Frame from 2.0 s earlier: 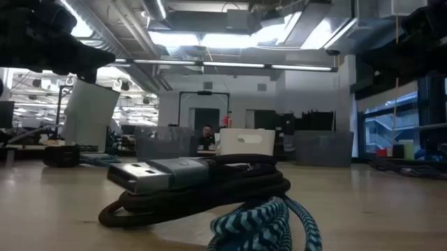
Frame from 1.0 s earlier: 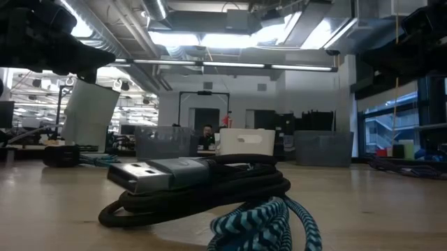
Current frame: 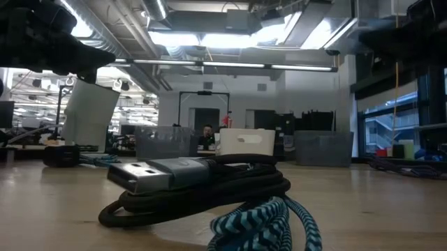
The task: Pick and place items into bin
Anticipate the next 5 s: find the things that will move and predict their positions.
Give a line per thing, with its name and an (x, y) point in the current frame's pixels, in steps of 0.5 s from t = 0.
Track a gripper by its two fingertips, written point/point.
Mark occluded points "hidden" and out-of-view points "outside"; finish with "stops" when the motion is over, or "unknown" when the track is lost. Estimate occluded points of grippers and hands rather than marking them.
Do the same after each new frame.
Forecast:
dark coiled cable: (409, 168) (409, 168) (409, 168) (409, 168) (409, 168) (408, 168) (406, 162) (383, 117) (320, 52) (298, 86) hidden
robot's right gripper: (361, 33)/(360, 34) (315, 6)/(315, 7) (279, 43)/(279, 43) (345, 81)/(348, 81) (374, 144)/(392, 141) (394, 178)/(416, 176) (398, 179)/(405, 179) (374, 111)/(376, 111) (306, 43)/(307, 43) (295, 105)/(296, 105) (302, 133)/(303, 133)

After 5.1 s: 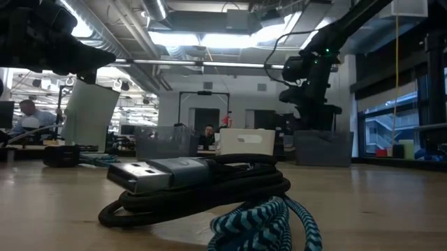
robot's left gripper: (114, 59)/(114, 58) (114, 58)/(114, 58) (114, 58)/(114, 58) (114, 57)/(114, 57) (119, 60)/(119, 60) (123, 50)/(123, 50) (117, 5)/(117, 5) (157, 4)/(157, 2) (163, 45)/(171, 34) (86, 85)/(100, 84) (40, 93)/(63, 97)
robot's right gripper: (303, 134)/(304, 135) (301, 134)/(305, 135) (303, 89)/(306, 90) (312, 66)/(313, 66) (302, 85)/(302, 85) (305, 93)/(306, 94) (303, 94)/(304, 95) (305, 94)/(306, 94) (320, 104)/(320, 104) (336, 115)/(336, 116) (335, 114)/(335, 115)

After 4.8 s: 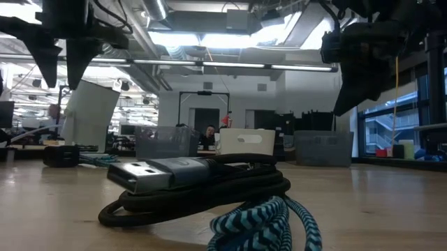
black power adapter: (61, 156) (61, 156) (61, 156) (58, 156) (54, 156) (52, 156) (51, 156) (47, 155) (47, 155) (91, 109) (153, 68)
robot's left gripper: (52, 88)/(71, 90) (38, 104)/(62, 109) (36, 123)/(77, 129) (32, 151)/(73, 155) (3, 150)/(49, 158) outside/(38, 158) (31, 151)/(72, 155) (18, 162)/(60, 166) (28, 162)/(51, 165) (64, 128)/(85, 128) (154, 76)/(165, 70)
robot's right gripper: (336, 115)/(336, 115) (337, 114)/(337, 114) (341, 114)/(340, 114) (341, 114)/(341, 114) (341, 113)/(341, 114) (341, 113)/(340, 114) (340, 113)/(340, 114) (341, 113)/(340, 114) (340, 113)/(340, 114) (337, 111)/(337, 112) (324, 104)/(324, 105)

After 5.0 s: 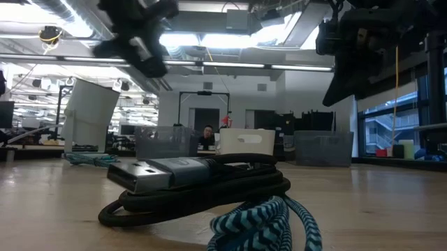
black power adapter: (153, 68) (205, 72) (230, 112) hidden hidden hidden hidden hidden hidden hidden hidden
robot's left gripper: (154, 76)/(165, 70) (206, 80)/(212, 75) (233, 115)/(237, 112) (234, 152)/(236, 152) (236, 144)/(240, 145) (241, 117)/(248, 115) (229, 87)/(237, 86) (230, 73)/(235, 73) (211, 76)/(214, 75) (135, 79)/(135, 76) (94, 68)/(90, 64)
robot's right gripper: (324, 104)/(324, 105) (311, 100)/(311, 100) (308, 99)/(308, 100) (308, 99)/(308, 100) (308, 99)/(308, 100) (311, 102)/(312, 103) (341, 116)/(341, 117) (353, 115)/(353, 115) (348, 110)/(348, 110) (350, 62)/(350, 63) outside

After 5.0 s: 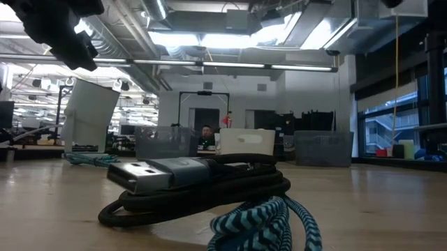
white power adapter: hidden hidden hidden hidden hidden hidden (294, 13) (278, 55) (262, 97) (249, 131) hidden
robot's left gripper: (94, 68)/(90, 64) (94, 66)/(90, 62) (94, 66)/(90, 62) (95, 67)/(91, 62) (95, 67)/(91, 62) (95, 67)/(91, 62) (102, 67)/(98, 64) (114, 43)/(114, 43) (142, 51)/(142, 51) (143, 61)/(143, 61) (144, 63)/(144, 63)
robot's right gripper: outside outside outside outside outside outside (281, 10)/(291, 19) (230, 44)/(237, 50) (233, 101)/(239, 103) (239, 135)/(245, 137) (232, 133)/(240, 136)

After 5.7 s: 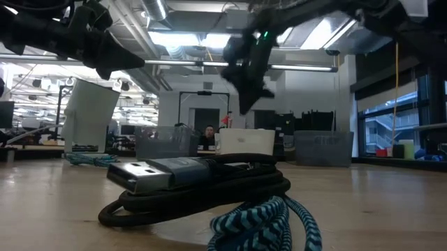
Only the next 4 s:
teal braided cable: (92, 160) (92, 160) (92, 160) (92, 160) (92, 160) (92, 160) (96, 157) (126, 123) (199, 32)
robot's left gripper: (144, 63)/(144, 63) (144, 64)/(144, 63) (145, 69)/(146, 62) (148, 61)/(149, 54) (131, 97)/(126, 96) (109, 138)/(96, 137) (85, 169)/(70, 170) (112, 132)/(111, 132) (202, 36)/(202, 35)
robot's right gripper: (241, 114)/(242, 114) (248, 64)/(248, 65) (285, 44)/(285, 44) (331, 92)/(331, 92) (336, 100)/(336, 101) (334, 98)/(334, 98) (327, 96)/(327, 96) (320, 89)/(320, 89) (273, 22)/(273, 29)

